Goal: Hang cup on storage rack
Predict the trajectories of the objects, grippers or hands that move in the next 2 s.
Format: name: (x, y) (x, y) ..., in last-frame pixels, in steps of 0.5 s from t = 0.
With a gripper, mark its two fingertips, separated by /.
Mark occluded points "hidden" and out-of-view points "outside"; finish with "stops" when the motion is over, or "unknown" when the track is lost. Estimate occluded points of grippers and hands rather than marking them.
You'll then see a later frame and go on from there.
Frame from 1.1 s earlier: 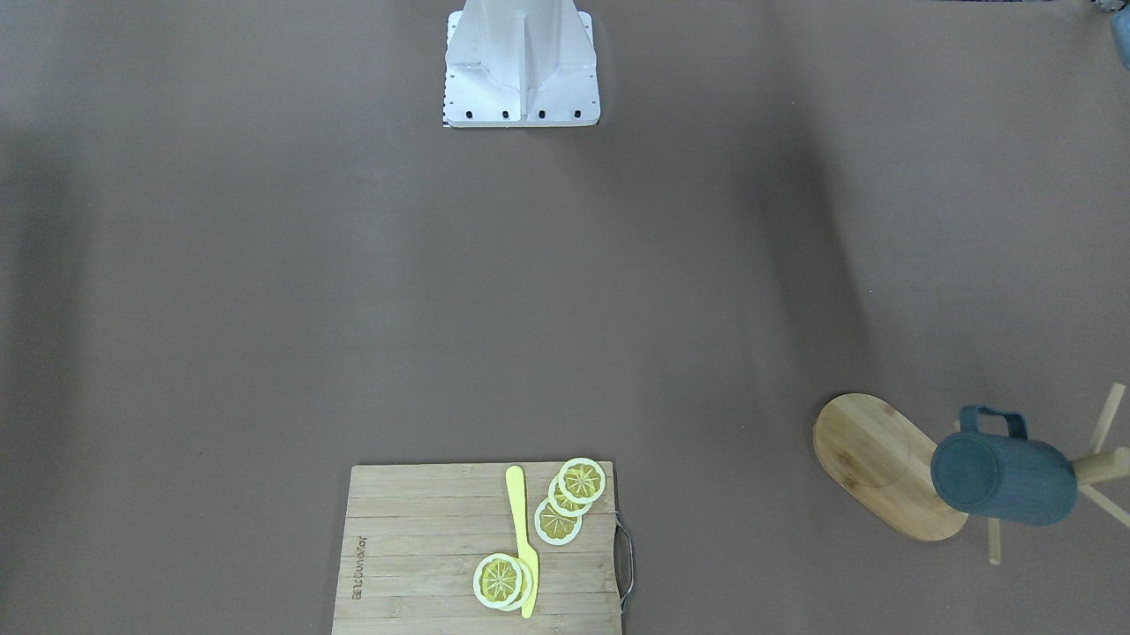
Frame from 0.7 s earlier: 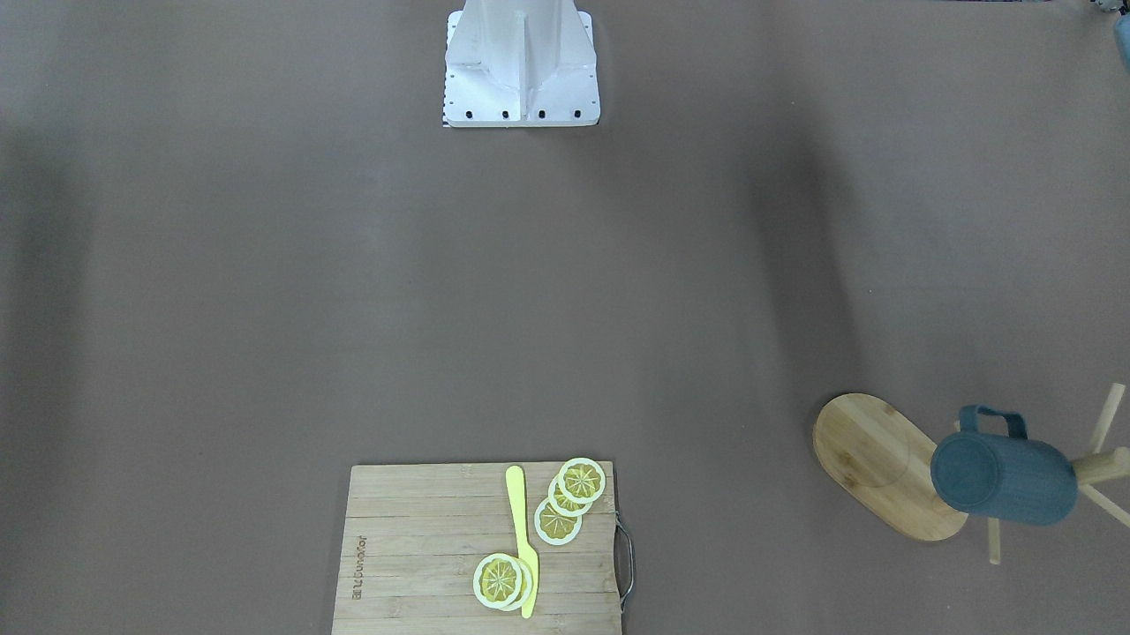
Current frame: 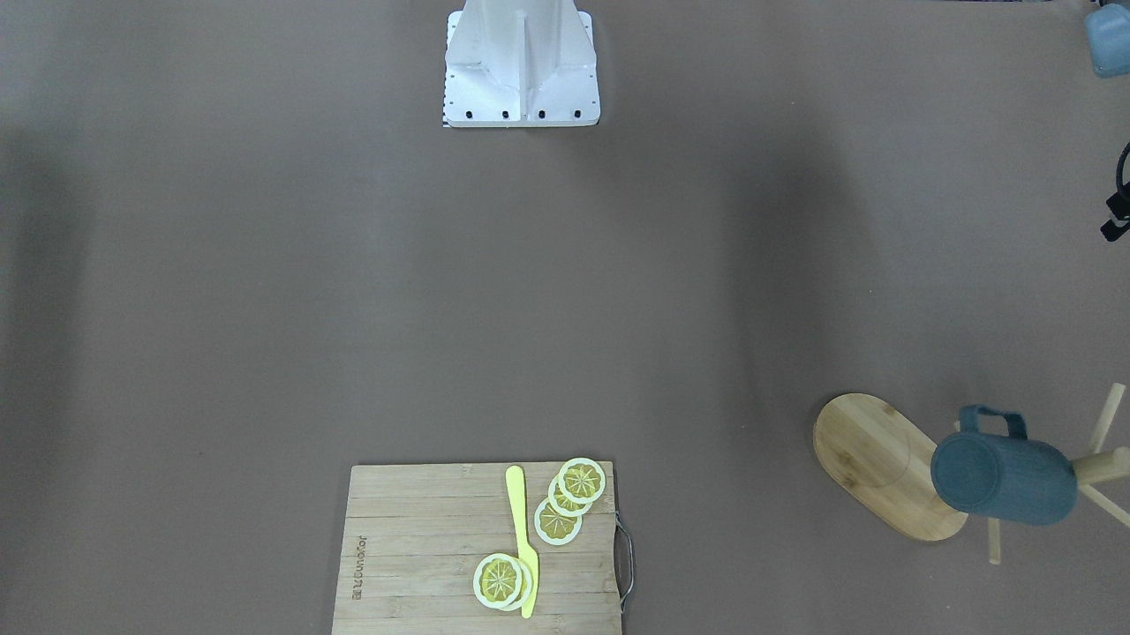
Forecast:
robot's left gripper: outside/(1112, 238) outside/(1112, 231) outside outside outside

